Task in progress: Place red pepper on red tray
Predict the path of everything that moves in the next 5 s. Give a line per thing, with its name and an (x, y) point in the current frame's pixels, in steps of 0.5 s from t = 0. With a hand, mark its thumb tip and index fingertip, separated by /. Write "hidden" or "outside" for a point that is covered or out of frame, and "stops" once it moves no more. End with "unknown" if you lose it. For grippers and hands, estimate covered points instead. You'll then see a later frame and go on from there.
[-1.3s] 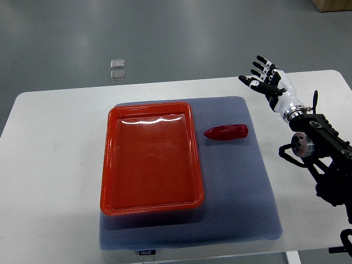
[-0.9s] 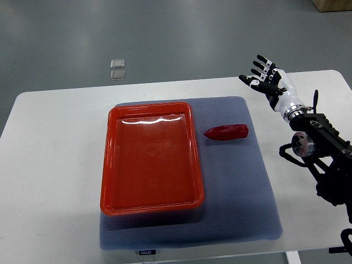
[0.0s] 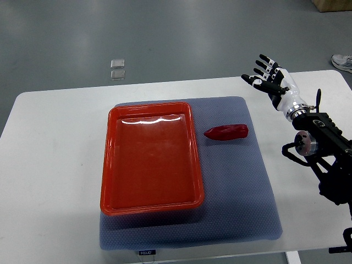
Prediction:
red pepper: (227, 133) (227, 133) (227, 133) (227, 133) (227, 133) (227, 133) (229, 134) (225, 114) (177, 130) (142, 142) (138, 141)
white and black robot hand: (242, 76)/(260, 55) (242, 73)/(260, 51) (235, 79)/(245, 46) (230, 118)/(215, 84) (232, 133)/(213, 107) (236, 141)/(218, 124) (235, 140)/(222, 128) (232, 119)/(219, 107) (185, 134)/(171, 122) (155, 147)/(135, 130) (178, 122)/(160, 92)

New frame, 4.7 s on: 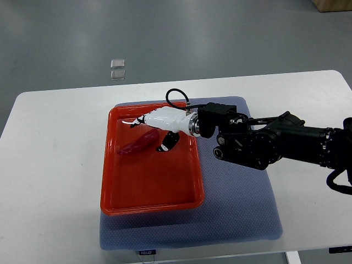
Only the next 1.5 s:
white and black robot hand: (158, 150)/(131, 126) (190, 104)/(179, 70) (223, 74)/(235, 47) (236, 70)/(254, 53)

